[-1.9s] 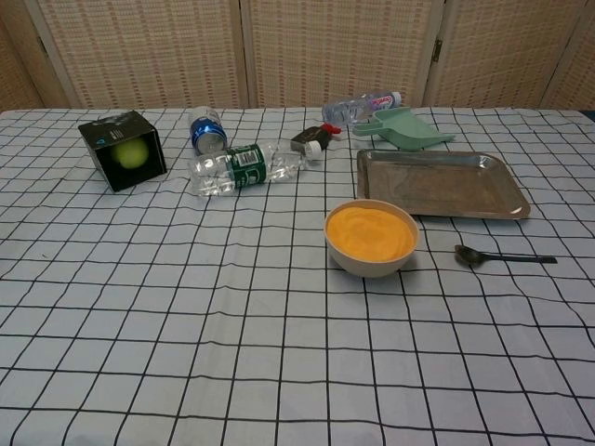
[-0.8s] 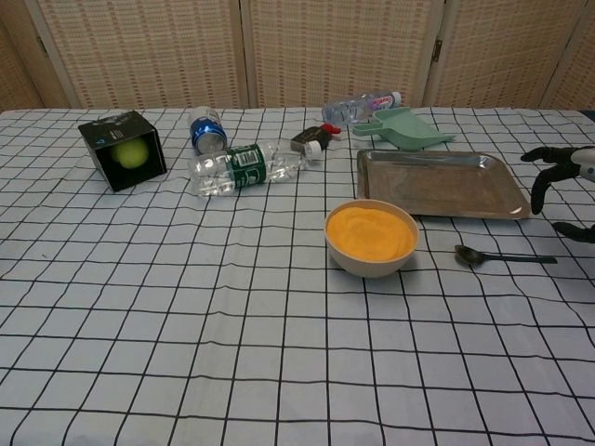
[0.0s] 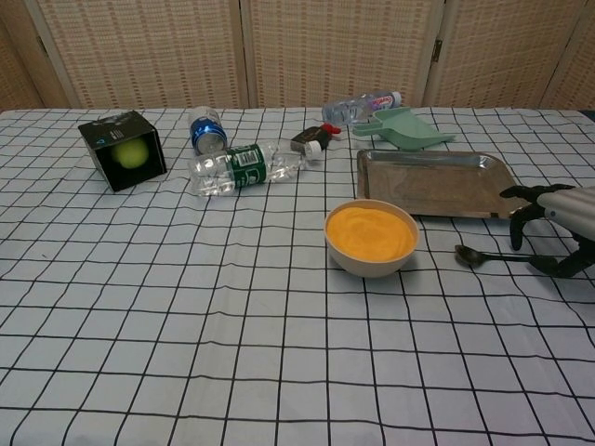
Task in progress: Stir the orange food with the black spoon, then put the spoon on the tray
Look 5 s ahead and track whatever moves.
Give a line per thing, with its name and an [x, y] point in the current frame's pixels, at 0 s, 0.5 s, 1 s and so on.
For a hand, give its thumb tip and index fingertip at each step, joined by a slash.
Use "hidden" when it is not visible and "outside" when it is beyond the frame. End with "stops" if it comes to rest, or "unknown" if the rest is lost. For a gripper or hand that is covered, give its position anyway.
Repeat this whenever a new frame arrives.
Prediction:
black spoon: [503, 257] [503, 257] [505, 259] [509, 264] [511, 265] [505, 249] [475, 214] [422, 197] [401, 210] [399, 221] [398, 224]
five-fingered robot hand: [531, 260]/[516, 248] [527, 263]/[515, 252] [534, 266]/[525, 256] [533, 265]/[528, 258] [531, 263]/[529, 257] [524, 249]/[523, 244] [494, 219]/[492, 214] [442, 202]/[440, 196] [422, 211]/[419, 206] [422, 215]/[416, 209] [431, 206]/[409, 167]

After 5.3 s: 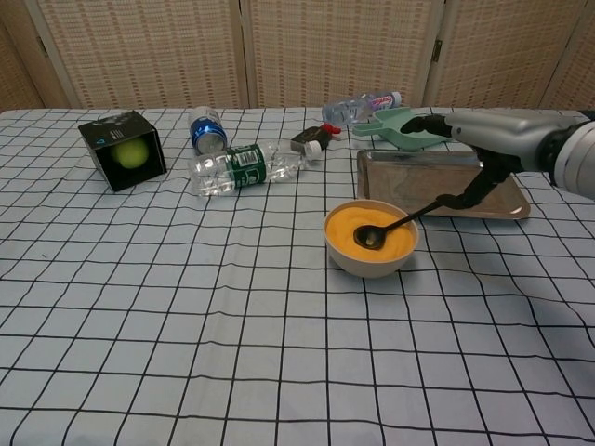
black spoon: [398, 224] [398, 224] [398, 224] [398, 224] [398, 224] [399, 225] [398, 223] [397, 216] [393, 196] [390, 190] [413, 203]
five-fingered robot hand: [438, 199]/[403, 130] [493, 196]/[464, 158] [496, 219]/[480, 195] [462, 216]/[449, 193] [444, 215]/[434, 197] [439, 213]/[435, 200] [437, 212]/[437, 204] [436, 207]/[437, 201] [431, 185]/[433, 179] [425, 168]/[425, 162] [448, 178]/[447, 172]

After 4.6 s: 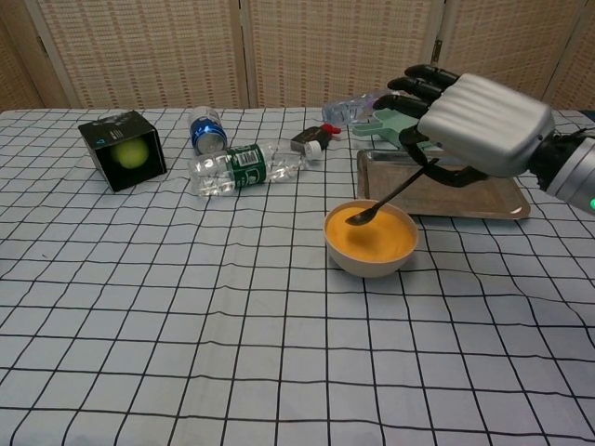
black spoon: [390, 195] [421, 205] [407, 224] [404, 218] [400, 209] [397, 196] [411, 208] [421, 233] [409, 223] [406, 205] [408, 197]
five-fingered robot hand: [426, 170]/[425, 164] [456, 181]/[455, 176] [443, 203]/[442, 197] [437, 196]/[436, 189] [432, 186]/[430, 179] [430, 174]/[430, 168] [446, 188]/[446, 181] [458, 216]/[456, 210] [444, 203]/[443, 197] [442, 187]/[440, 180] [444, 179]/[443, 173]

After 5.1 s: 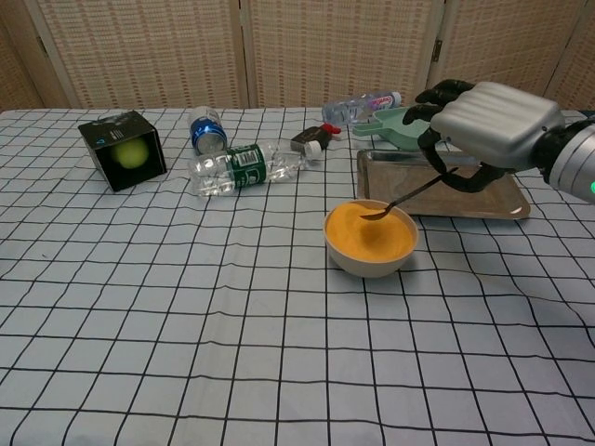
black spoon: [408, 196] [408, 190] [397, 199] [403, 211] [405, 200] [396, 199] [395, 206] [404, 218] [401, 208] [415, 219] [421, 231]
five-fingered robot hand: [444, 178]/[443, 172] [444, 175]/[443, 168] [433, 184]/[432, 179] [441, 196]/[439, 191] [443, 184]/[441, 178] [431, 185]/[430, 180] [431, 193]/[430, 188] [443, 207]/[441, 202] [439, 192]/[437, 185] [453, 206]/[451, 199] [457, 220]/[455, 215]

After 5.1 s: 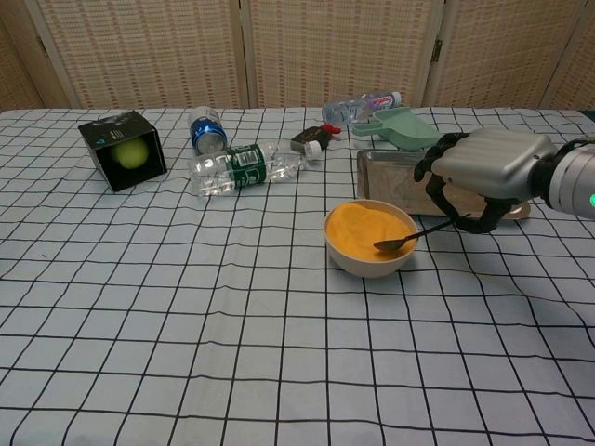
black spoon: [421, 233] [408, 224] [403, 208] [404, 205] [401, 196] [397, 190] [401, 193] [413, 208] [414, 206] [419, 213] [418, 177]
five-fingered robot hand: [457, 223]/[456, 217] [443, 210]/[442, 203] [440, 191]/[438, 185] [440, 189]/[438, 182] [436, 176]/[434, 171] [432, 172]/[430, 165] [438, 176]/[437, 170] [454, 196]/[453, 190] [456, 199]/[455, 192] [460, 207]/[459, 200] [457, 173]/[456, 167]

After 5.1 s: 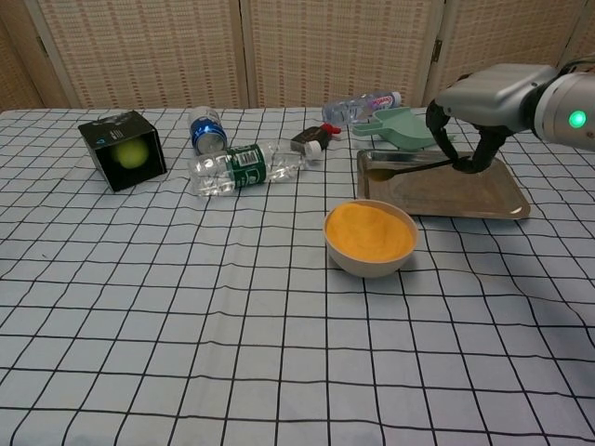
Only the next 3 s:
black spoon: [417, 168] [443, 143] [454, 168] [451, 177] [449, 183] stops
five-fingered robot hand: [456, 165]/[455, 159] [480, 140]/[481, 133] [489, 164]/[488, 156] [487, 170]/[472, 144] [499, 158]/[469, 96] [518, 146]/[485, 72] outside

